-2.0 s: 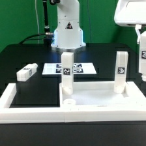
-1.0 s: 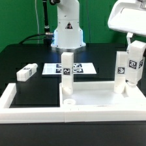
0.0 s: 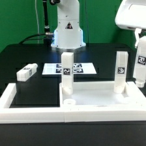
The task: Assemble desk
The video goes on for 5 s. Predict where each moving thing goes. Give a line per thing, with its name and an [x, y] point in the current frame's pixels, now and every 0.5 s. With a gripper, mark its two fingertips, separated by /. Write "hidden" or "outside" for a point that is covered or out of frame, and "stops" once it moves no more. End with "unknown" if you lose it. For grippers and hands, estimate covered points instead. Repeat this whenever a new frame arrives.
white desk leg: [143, 61] [139, 65] [136, 69] [132, 73] [135, 77] [137, 78] [138, 78] [136, 79] [133, 79] [129, 80] [130, 81]
white desk top: [97, 96] [97, 96] [97, 96] [97, 96] [98, 96] [98, 96] [98, 96] [98, 96] [94, 95] [91, 95] [91, 96]
white desk leg: [68, 73] [68, 73] [68, 73] [68, 73] [68, 73] [68, 73] [69, 73] [68, 73] [66, 72] [62, 72] [63, 73]
white desk leg: [121, 72] [121, 72] [121, 72] [121, 72] [121, 72] [122, 72] [122, 72] [122, 73] [119, 72] [116, 72] [116, 73]
gripper: [142, 48]/outside [141, 56]/outside [136, 58]/outside [131, 63]/[142, 66] [133, 66]/[144, 69] [137, 68]/outside [138, 68]/outside [137, 68]/outside [132, 69]/[144, 72] [125, 69]/[141, 72] [120, 68]/[145, 74]

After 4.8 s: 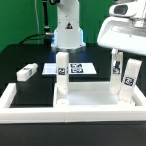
gripper: [120, 68]/[145, 74] [120, 68]/[145, 74] [114, 58]/[141, 63] [111, 54]/[138, 59] [125, 57]/outside [124, 62]/outside [131, 64]/[142, 66] [130, 64]/[137, 67] [133, 65]/[134, 67] [133, 64]/[134, 69] [121, 66]/[134, 68]

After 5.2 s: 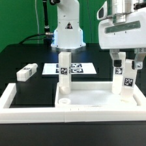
white desk leg: [129, 81] [129, 81] [129, 81] [129, 81] [127, 81] [127, 81] [132, 82] [135, 82] [133, 82] stops
white desk top: [94, 96] [94, 96] [94, 96] [94, 96] [94, 96] [94, 96] [95, 94] [96, 94] [96, 95] stops
white desk leg: [65, 73] [65, 73] [65, 73] [65, 73] [65, 73] [65, 72] [68, 70] [69, 69] [68, 72] stops
white desk leg: [119, 73] [119, 73] [119, 73] [119, 73] [119, 73] [119, 72] [121, 72] stops
gripper: [119, 66]/[136, 68] [123, 66]/outside [118, 67]/[145, 68] [113, 70]/[141, 70] [114, 67]/[136, 68] [119, 67]/[130, 68] [124, 66]/[128, 70] [135, 66]/[134, 71] [134, 66]/outside [127, 67]/outside [129, 69]/[145, 72]

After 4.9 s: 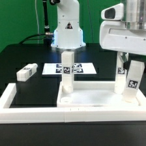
white desk leg: [133, 82] [130, 82] [128, 82] [126, 82] [126, 82] [125, 82] [126, 81] [130, 82] [132, 83] stops
gripper: [128, 69]/outside [130, 69]/[139, 72] [135, 71]/[135, 73] [133, 71]/[136, 75] [123, 71]/[138, 72] [114, 74]/[138, 74] [120, 74]/[130, 75] [128, 73]/[131, 76] [131, 74]/[131, 78] [128, 71]/[142, 74] [120, 74]/[145, 73]

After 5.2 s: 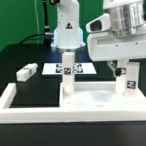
white desk leg: [132, 83] [132, 83] [133, 84] [134, 84] [134, 84] [134, 84] [133, 84] [132, 83] [122, 84] [119, 84] [120, 84]
white desk top: [98, 96] [98, 96] [98, 96] [98, 96] [98, 96] [98, 96] [98, 96] [97, 96] [91, 93] [90, 90] [91, 88]
white desk leg: [69, 73] [69, 73] [69, 73] [69, 73] [69, 73] [69, 73] [68, 73] [68, 73] [67, 67] [69, 62] [71, 58]
gripper: [120, 76]/outside [125, 75]/[136, 76] [129, 74]/[132, 78] [130, 74]/[129, 78] [132, 67]/[140, 75] [126, 69]/outside [127, 72]/outside [131, 72]/[141, 75] [121, 73]/[125, 78] [125, 73]/[125, 78] [130, 74]/[127, 79]

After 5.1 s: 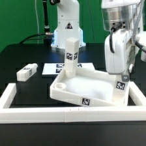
white desk leg: [121, 83] [117, 83] [114, 82] [112, 82] stops
white desk top: [91, 88] [89, 89] [87, 91] [86, 92] stops
white desk leg: [71, 58] [70, 61] [68, 64] [67, 66] stops
gripper: [130, 74]/[128, 79] [131, 71]/[127, 82] [122, 57]/[122, 66] [118, 58]/[118, 66] [96, 47]/[101, 52] [83, 49]/[98, 51] [52, 51]/[72, 49] [32, 61]/[52, 60] [22, 60]/[41, 59] [8, 67]/[25, 66] [8, 69]/[24, 68]

